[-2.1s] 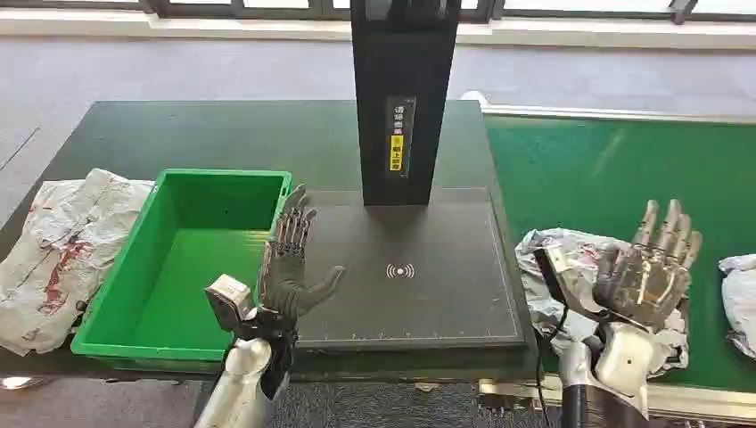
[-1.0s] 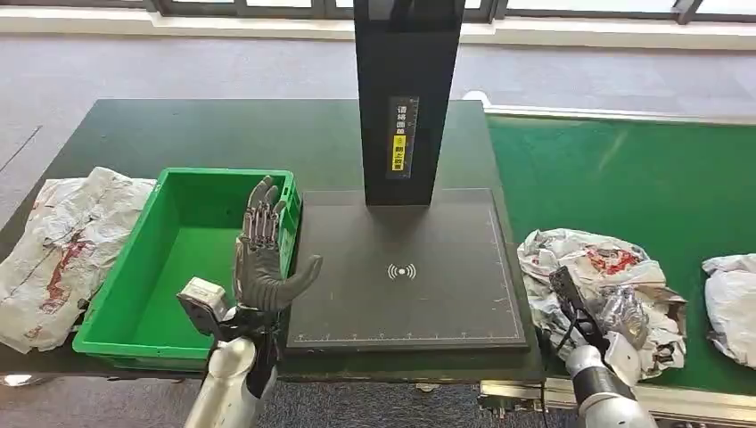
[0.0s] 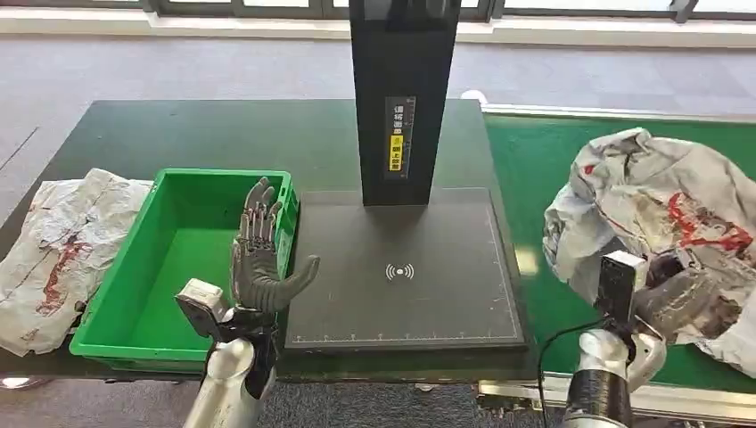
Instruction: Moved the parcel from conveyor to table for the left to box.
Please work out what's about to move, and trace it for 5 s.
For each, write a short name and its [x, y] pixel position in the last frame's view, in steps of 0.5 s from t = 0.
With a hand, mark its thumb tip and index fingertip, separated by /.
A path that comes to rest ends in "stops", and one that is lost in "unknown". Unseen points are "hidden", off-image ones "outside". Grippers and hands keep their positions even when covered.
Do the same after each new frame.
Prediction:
crumpled white parcel with red and black print: [657, 231] [534, 219] [447, 230] [426, 262] [423, 275] [433, 277] [433, 277] [432, 282] [423, 264] [374, 224] [305, 193]
crumpled white parcel with red and black print: [730, 317] [727, 315] [723, 314] [719, 314] [715, 314] [710, 314] [705, 314] [698, 314] [691, 314] [684, 314] [677, 314]
left robot hand: [315, 258]/[266, 179] [314, 262]/[266, 181] [312, 265]/[266, 184] [310, 265]/[265, 184] [310, 265]/[265, 183] [425, 273]/[402, 183] [435, 281]/[421, 220] [435, 289]/[428, 258] [433, 266]/[424, 243] [383, 228]/[371, 199] [305, 201]/[284, 165]
right robot hand: [657, 260]/[691, 253] [565, 248]/[597, 223] [494, 235]/[524, 199] [475, 229]/[505, 189] [490, 232]/[522, 188] [622, 247]/[693, 209] [615, 238]/[724, 201] [620, 228]/[747, 211] [630, 236]/[754, 226] [633, 241]/[754, 232] [634, 243]/[754, 234]

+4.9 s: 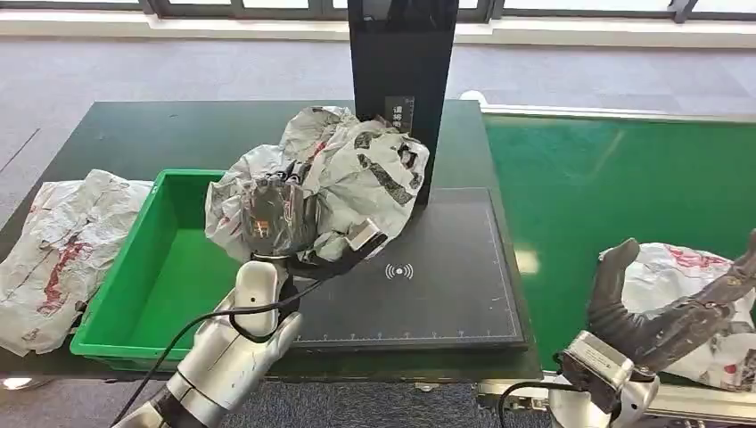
crumpled white parcel with red and black print: [317, 189] [256, 206] [213, 220] [182, 232] [177, 255] stops
crumpled white parcel with red and black print: [678, 314] [671, 314] [663, 314] [655, 314] [647, 314] [639, 313] [630, 313] [622, 313] [612, 311] [589, 298] [559, 277]
left robot hand: [317, 199]/[300, 166] [259, 213]/[221, 163] [213, 219]/[147, 164] [146, 221]/[52, 187] [89, 207]/[0, 257] [200, 188]/[79, 145] [302, 207]/[232, 119] [311, 209]/[241, 121] [317, 219]/[249, 128] [319, 224]/[254, 133] [320, 228]/[256, 136]
right robot hand: [633, 241]/[754, 232] [635, 249]/[754, 242] [635, 254]/[754, 247] [628, 253]/[734, 238] [604, 246]/[673, 212] [660, 286]/[729, 278] [602, 318]/[641, 297] [600, 320]/[632, 298] [596, 318]/[623, 300] [587, 294]/[611, 275] [574, 257]/[597, 230]

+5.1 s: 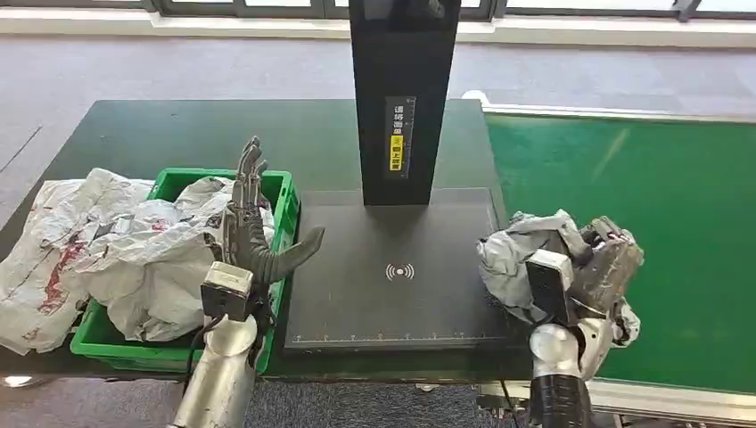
crumpled white parcel with red and black print: [553, 273] [458, 260] [416, 260] [413, 263] [417, 263] [420, 263] [422, 263] [423, 262] [418, 260] [413, 258] [319, 213]
left robot hand: [320, 228]/[256, 137] [325, 233]/[264, 144] [331, 234]/[274, 147] [330, 233]/[271, 147] [332, 236]/[274, 149] [352, 251]/[306, 164] [381, 274]/[354, 189] [410, 297]/[403, 214] [402, 278]/[389, 225] [395, 260]/[376, 235] [310, 225]/[301, 166]
right robot hand: [572, 249]/[594, 221] [492, 232]/[509, 199] [416, 218]/[421, 189] [409, 227]/[438, 172] [429, 230]/[473, 168] [442, 226]/[488, 167] [440, 222]/[483, 166] [438, 219]/[478, 166] [435, 213]/[471, 165] [431, 208]/[463, 164] [482, 216]/[532, 164]

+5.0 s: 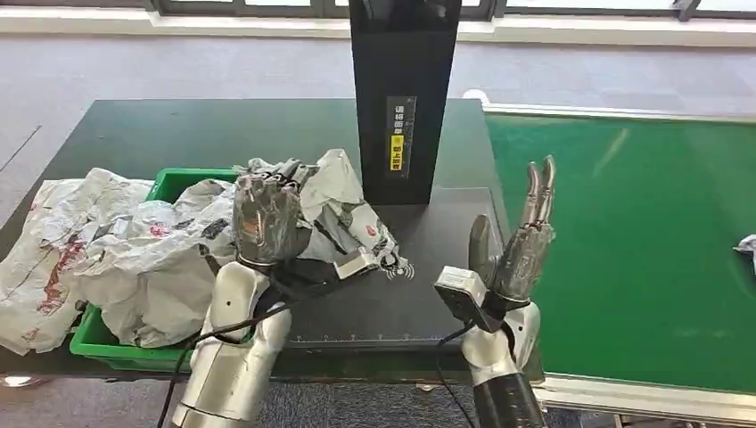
crumpled white parcel with red and black print: [319, 213] [281, 208] [180, 197] [205, 205] [218, 212] [214, 216] stops
flat white parcel with dark red mark: [750, 252] [748, 260] [746, 267] [743, 274] [740, 281] [738, 286] [734, 291] [730, 294] [726, 297] [721, 299] [715, 302]
left robot hand: [310, 225]/[301, 166] [244, 216]/[219, 137] [147, 194]/[97, 141] [230, 192]/[188, 166] [288, 201]/[240, 162] [286, 203]/[228, 145] [236, 203]/[103, 137] [263, 225]/[154, 139] [312, 252]/[254, 142] [337, 271]/[303, 177] [350, 279]/[325, 194]
right robot hand: [482, 216]/[532, 164] [504, 213]/[562, 155] [508, 214]/[572, 154] [509, 216]/[576, 154] [513, 216]/[580, 154] [535, 222]/[600, 170] [577, 236]/[642, 205] [574, 244]/[637, 219] [559, 249]/[619, 227] [477, 249]/[524, 200] [448, 246]/[494, 192]

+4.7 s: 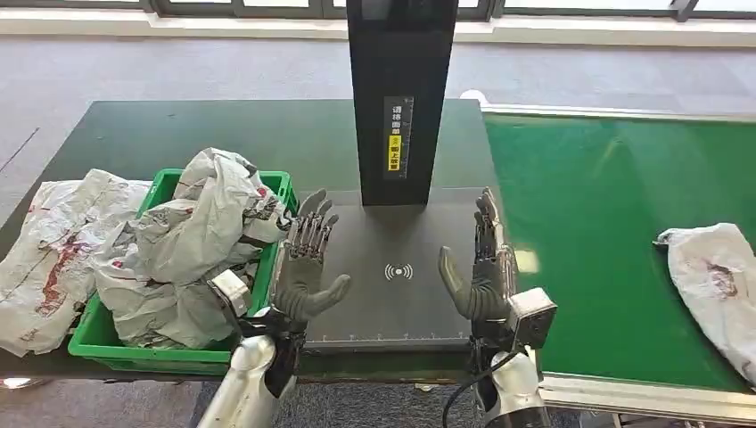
flat white parcel with dark red mark: [719, 300] [712, 303] [706, 304] [700, 305] [695, 306] [690, 306] [684, 306] [677, 306] [670, 306] [664, 310] [659, 317]
left robot hand: [347, 279]/[323, 190] [352, 279]/[326, 196] [347, 272]/[315, 193] [346, 271]/[314, 192] [341, 268]/[307, 188] [336, 265]/[298, 185] [333, 266]/[295, 188] stops
right robot hand: [444, 248]/[486, 189] [450, 245]/[500, 194] [512, 254]/[539, 208] [589, 258]/[628, 215] [643, 275]/[694, 235] [669, 302]/[729, 265] [645, 330]/[697, 299] [628, 339]/[661, 311] [623, 337]/[650, 310] [621, 337]/[644, 316] [617, 335]/[639, 318]

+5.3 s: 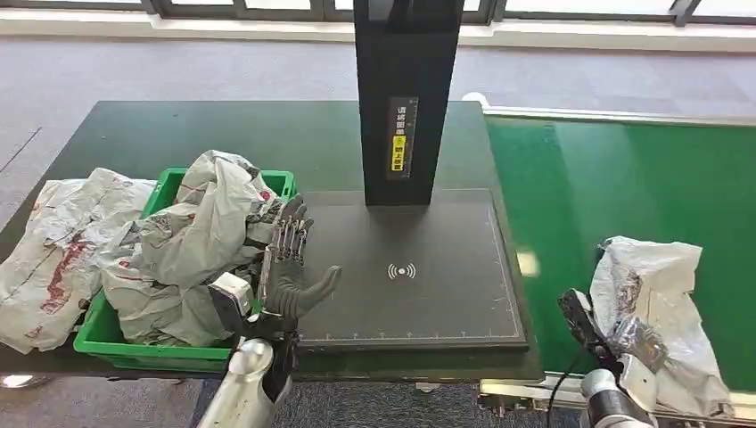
flat white parcel with dark red mark: [656, 322] [593, 308] [581, 310] [574, 308] [572, 306] [571, 304] [568, 305] [566, 312] [552, 305] [518, 255] [488, 245]
right robot hand: [610, 332]/[630, 316] [529, 270]/[549, 259] [500, 242]/[521, 226] [521, 246]/[555, 219] [575, 271]/[622, 248] [573, 300]/[605, 288] [573, 310]/[593, 299] [576, 312]/[597, 300] [548, 298]/[560, 278] [517, 245]/[539, 239] [503, 236]/[529, 228]

